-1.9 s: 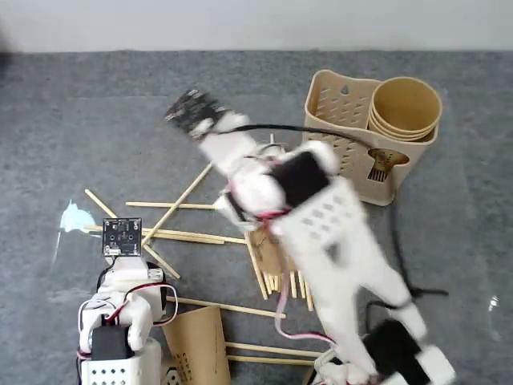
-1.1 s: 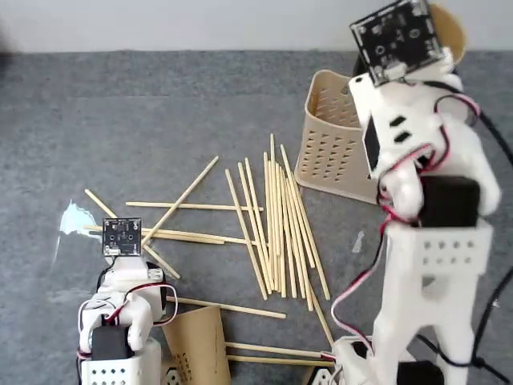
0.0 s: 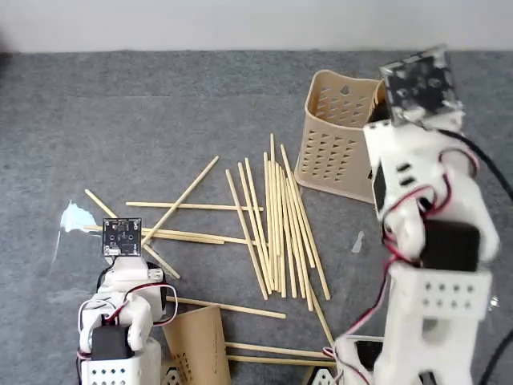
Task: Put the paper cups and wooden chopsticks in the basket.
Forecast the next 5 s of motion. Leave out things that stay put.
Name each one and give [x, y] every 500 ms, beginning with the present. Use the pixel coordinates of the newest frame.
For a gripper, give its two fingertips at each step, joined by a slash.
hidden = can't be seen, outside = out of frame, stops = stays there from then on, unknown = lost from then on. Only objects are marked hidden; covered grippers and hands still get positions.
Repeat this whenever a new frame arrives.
brown paper cup: [198, 348] [198, 348] [198, 348] [198, 348] [198, 348] [198, 348] [196, 348] [195, 350] [187, 338] [180, 335] [172, 333]
left gripper: [139, 287]/[147, 287] [110, 294]/[117, 292] [80, 300]/[87, 298] [50, 306]/[56, 303] [47, 311]/[54, 308] [50, 313]/[56, 310] stops
right gripper: [388, 117]/[417, 109] [354, 181]/[378, 174] [320, 245]/[339, 238] [285, 309]/[300, 302] [220, 325]/[234, 314] [196, 327]/[212, 311] [184, 335]/[202, 315] [181, 330]/[198, 311] [228, 281]/[244, 265] [208, 298]/[228, 277] [189, 315]/[212, 290]

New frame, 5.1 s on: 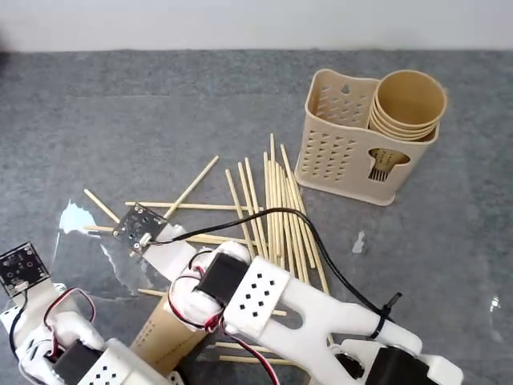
brown paper cup: [172, 333] [172, 333] [179, 336] [199, 315] [212, 275] [195, 268] [182, 264] [176, 256] [223, 236] [255, 238] [261, 293]
wooden chopstick: [132, 233] [132, 233] [132, 233] [132, 233] [132, 233] [132, 233] [127, 228] [119, 219] stops
wooden chopstick: [154, 235] [154, 235] [154, 235] [154, 235] [154, 235] [154, 235] [155, 231] [158, 223] stops
right gripper: [186, 315]/[208, 290] [180, 318]/[196, 298] [187, 315]/[197, 302] [212, 294]/[221, 285] [243, 266]/[258, 252] [225, 264]/[245, 245] [201, 256]/[217, 239] [200, 249]/[210, 239] [231, 230]/[238, 223] [271, 213]/[283, 206] [297, 238]/[314, 229]

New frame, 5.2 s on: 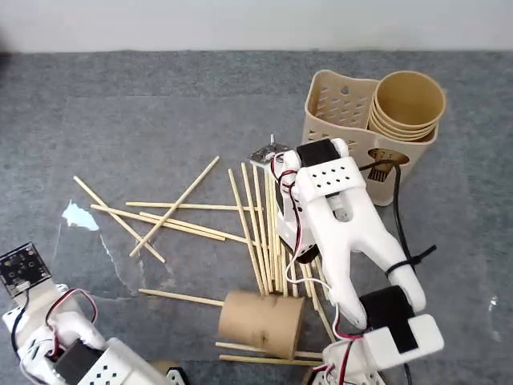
brown paper cup: [262, 323] [263, 323] [263, 323] [263, 323] [255, 330] [252, 332] [252, 332] [249, 333] [237, 336] stops
right gripper: [305, 258]/[323, 248] [313, 282]/[334, 269] [309, 298]/[330, 284] [297, 309]/[316, 294] [277, 311]/[295, 294] [260, 308]/[279, 290] [280, 297]/[299, 282] [282, 317]/[300, 301] [253, 326]/[270, 307] [250, 326]/[263, 303] [294, 298]/[298, 270]

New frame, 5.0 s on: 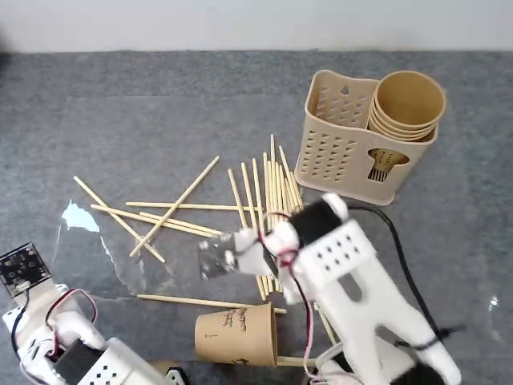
brown paper cup: [237, 336] [237, 336] [234, 337] [236, 330] [240, 319] [245, 308] [277, 261] [323, 201] [386, 146] [408, 110] [410, 101]
right gripper: [293, 297]/[298, 269] [301, 315]/[299, 284] [279, 332]/[273, 300] [274, 329]/[268, 303] [277, 319]/[274, 301] [281, 309]/[280, 298] [314, 268]/[316, 260] [358, 215]/[365, 208] [411, 158]/[419, 154] [437, 119]/[446, 116] [439, 103]/[448, 102]

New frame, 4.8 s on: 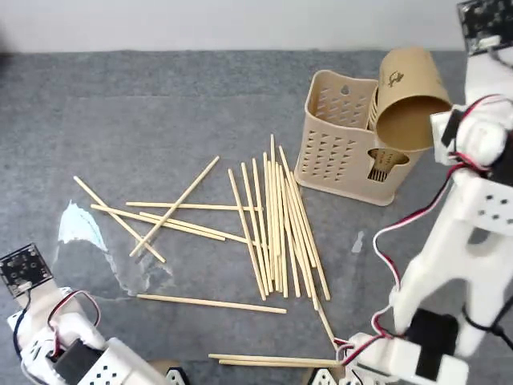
brown paper cup: [406, 110] hidden hidden hidden [400, 119] stops
brown paper cup: [412, 100] [406, 101] [401, 102] [398, 106] [403, 106] [407, 95] [404, 111] stops
left gripper: [54, 316]/[60, 313] [54, 316]/[61, 313] [55, 316]/[61, 313] [55, 316]/[62, 313] [55, 316]/[62, 313] [55, 316]/[62, 313] [55, 316]/[62, 313] [73, 300]/[81, 298] [95, 270]/[102, 271] [117, 230]/[124, 235] [135, 198]/[146, 209]
right gripper: [441, 105]/[450, 103] [434, 100]/[444, 98] [427, 95]/[437, 93] [424, 97]/[434, 95] [430, 105]/[440, 104] [429, 87]/[440, 87] [418, 110]/[438, 109] [398, 164]/[415, 162] [382, 215]/[396, 213] [374, 255]/[383, 253] [378, 261]/[386, 260]

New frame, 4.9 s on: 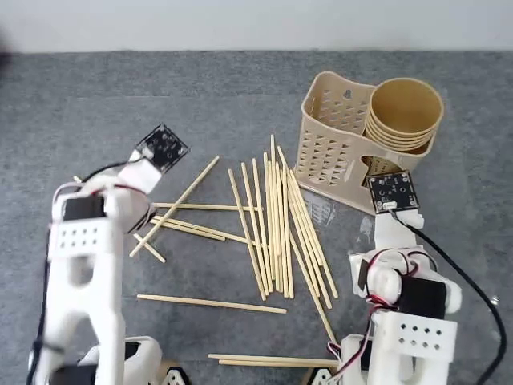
wooden chopstick: [175, 206] [175, 206] [175, 206] [169, 199] [165, 193] [166, 194] [168, 197] [180, 190] [164, 183] [142, 163] [160, 152]
wooden chopstick: [195, 206] [195, 206] [195, 206] [195, 202] [195, 200] [195, 200] [195, 200] [201, 189] [188, 177] [173, 168] [175, 169]
left gripper: [128, 201]/[138, 210] [163, 186]/[178, 205] [176, 186]/[197, 213] [172, 181]/[199, 212] [166, 171]/[197, 206] [162, 172]/[193, 207] [160, 180]/[187, 214] [181, 178]/[194, 195] [169, 174]/[176, 186] [145, 158]/[151, 169] [155, 156]/[163, 168]

